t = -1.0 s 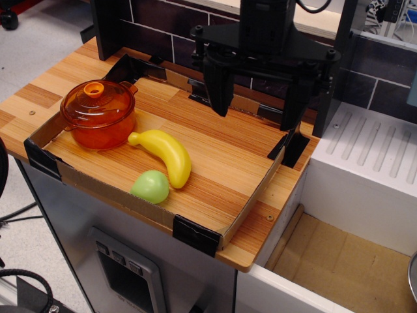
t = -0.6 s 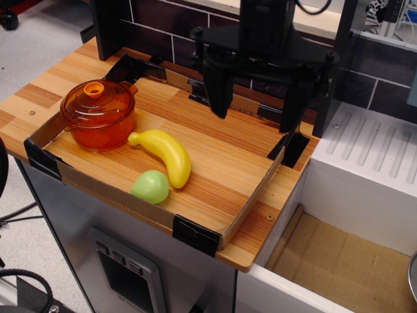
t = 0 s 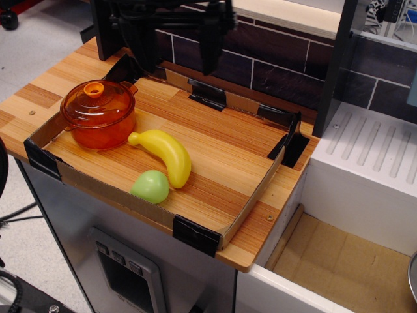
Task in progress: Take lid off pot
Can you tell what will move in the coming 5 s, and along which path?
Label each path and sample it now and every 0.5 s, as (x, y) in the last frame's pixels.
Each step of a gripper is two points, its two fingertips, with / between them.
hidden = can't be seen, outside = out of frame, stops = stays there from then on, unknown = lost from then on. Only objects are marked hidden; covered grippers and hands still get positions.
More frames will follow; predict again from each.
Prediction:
orange transparent lid: (98, 103) (98, 103) (98, 103) (98, 103) (98, 103) (99, 101) (100, 97) (133, 73) (192, 66) (226, 103) (242, 143)
black robot gripper: (149, 70)/(208, 73) (107, 72)/(159, 73) (74, 66)/(124, 66) (60, 79)/(108, 81) (66, 96)/(113, 99) (78, 94)/(115, 96) (85, 86)/(109, 87) (118, 63)/(144, 62) (176, 55)/(204, 53) (213, 94)/(239, 93) (227, 118)/(261, 119)

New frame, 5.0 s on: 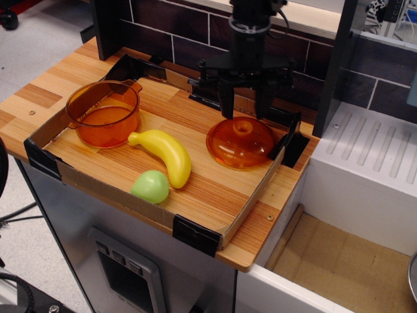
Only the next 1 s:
black robot gripper: (227, 118)/(261, 119) (216, 101)/(260, 103) (205, 83)/(259, 87)

